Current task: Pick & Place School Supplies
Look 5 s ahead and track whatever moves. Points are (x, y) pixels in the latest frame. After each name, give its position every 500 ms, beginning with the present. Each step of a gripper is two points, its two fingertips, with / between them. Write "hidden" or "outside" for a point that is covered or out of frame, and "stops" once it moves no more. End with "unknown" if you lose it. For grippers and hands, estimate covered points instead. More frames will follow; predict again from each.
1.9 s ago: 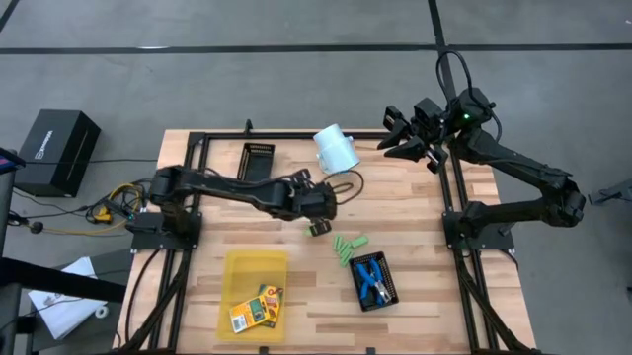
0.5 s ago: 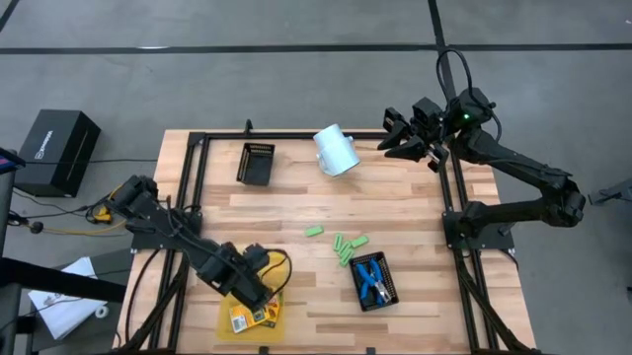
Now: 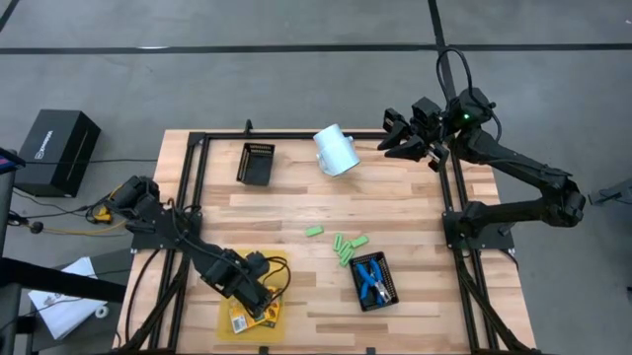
black mesh basket: (256, 164) (256, 164) (256, 164) (256, 164) (256, 164) (256, 164) (256, 164) (256, 164) (256, 164) (257, 168) (262, 186)
robot's left gripper: (247, 285)/(253, 292) (254, 267)/(265, 279) (278, 204)/(287, 212) (300, 200)/(304, 210) (309, 216)/(314, 225) (285, 173)/(292, 179) (264, 157)/(270, 162) (263, 165)/(265, 166) (258, 174)/(259, 174) (259, 184)/(260, 184) (274, 202)/(274, 202)
robot's right gripper: (386, 153)/(380, 148) (386, 154)/(380, 149) (385, 153)/(379, 148) (383, 139)/(378, 134) stops

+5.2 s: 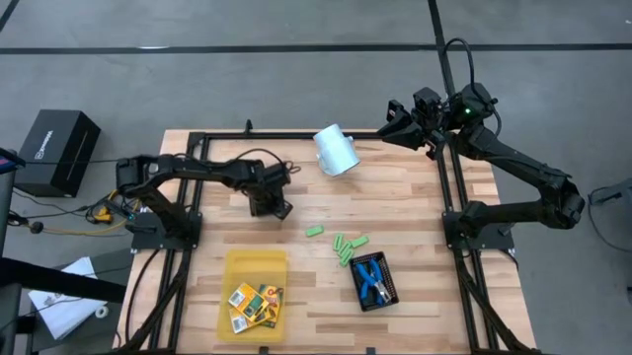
robot's left gripper: (277, 209)/(277, 210) (281, 190)/(281, 191) (316, 183)/(318, 185) (349, 190)/(351, 192) (357, 169)/(357, 172) (345, 182)/(346, 184) (317, 214)/(319, 222) (313, 223)/(316, 231) stops
robot's right gripper: (383, 138)/(378, 133) (383, 138)/(378, 134) (384, 138)/(379, 133) (383, 136)/(378, 132) (391, 120)/(386, 114) (394, 106)/(389, 101) (395, 111)/(390, 106) (395, 121)/(389, 115) (395, 125)/(390, 119) stops

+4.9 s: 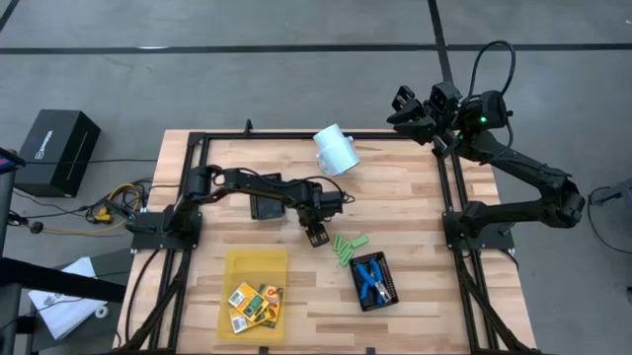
robot's left gripper: (312, 225)/(316, 232) (312, 229)/(313, 232) (318, 222)/(318, 223) (296, 194)/(297, 196) (266, 200)/(267, 201) (266, 194)/(274, 200) (293, 190)/(299, 193) (328, 219)/(334, 219) (347, 238)/(355, 239) (340, 232)/(348, 231) (341, 233)/(348, 232)
robot's right gripper: (395, 126)/(390, 119) (395, 126)/(390, 119) (395, 125)/(390, 119) (396, 125)/(391, 118) (396, 122)/(391, 116) (395, 122)/(389, 115) (395, 119)/(389, 113) (395, 120)/(389, 114) (397, 126)/(391, 120) (399, 135)/(393, 129) (400, 139)/(393, 133)

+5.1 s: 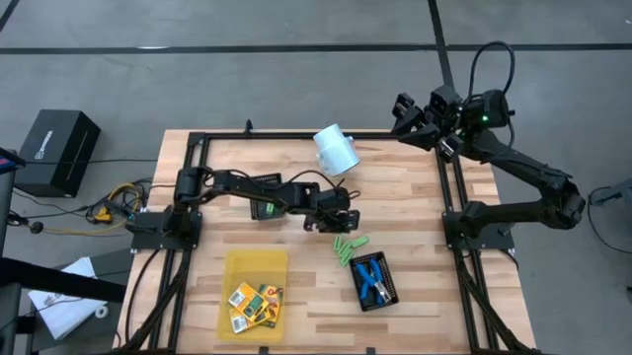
robot's left gripper: (343, 233)/(350, 232) (334, 173)/(341, 174) (296, 136)/(302, 140) (300, 164)/(305, 168) (305, 163)/(310, 167) (303, 156)/(309, 160) (303, 155)/(309, 159) (304, 155)/(309, 159) (304, 155)/(309, 159) (304, 155)/(309, 159) (301, 166)/(306, 169)
robot's right gripper: (400, 138)/(393, 132) (382, 154)/(377, 150) (361, 211)/(359, 206) (368, 243)/(367, 238) (370, 250)/(367, 244) (361, 241)/(359, 235) (362, 248)/(360, 242) stops

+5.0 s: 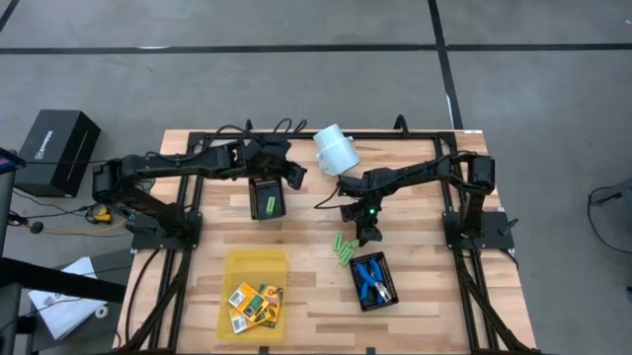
robot's right gripper: (360, 247)/(357, 241) (359, 242)/(357, 235) (360, 248)/(358, 243) (358, 248)/(355, 242) (358, 248)/(355, 242) (357, 248)/(356, 243) (354, 240)/(353, 235) (353, 239)/(352, 236) (348, 237)/(348, 237) (342, 232)/(342, 232) (342, 227)/(343, 220)

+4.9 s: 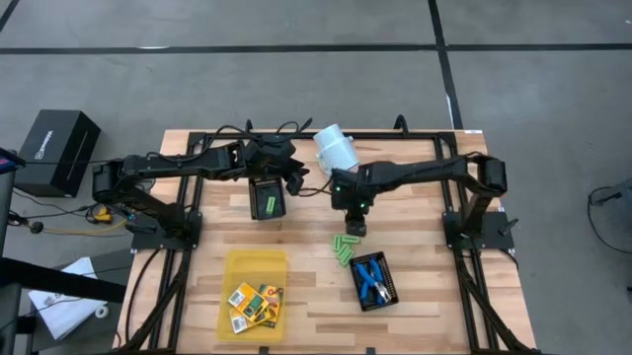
robot's right gripper: (347, 227)/(347, 220) (351, 242)/(354, 235) (350, 229)/(353, 222) (352, 242)/(354, 234) (352, 244)/(355, 237) (351, 247)/(355, 240) (350, 244)/(354, 237) (350, 239)/(354, 233) (343, 239)/(347, 232) stops

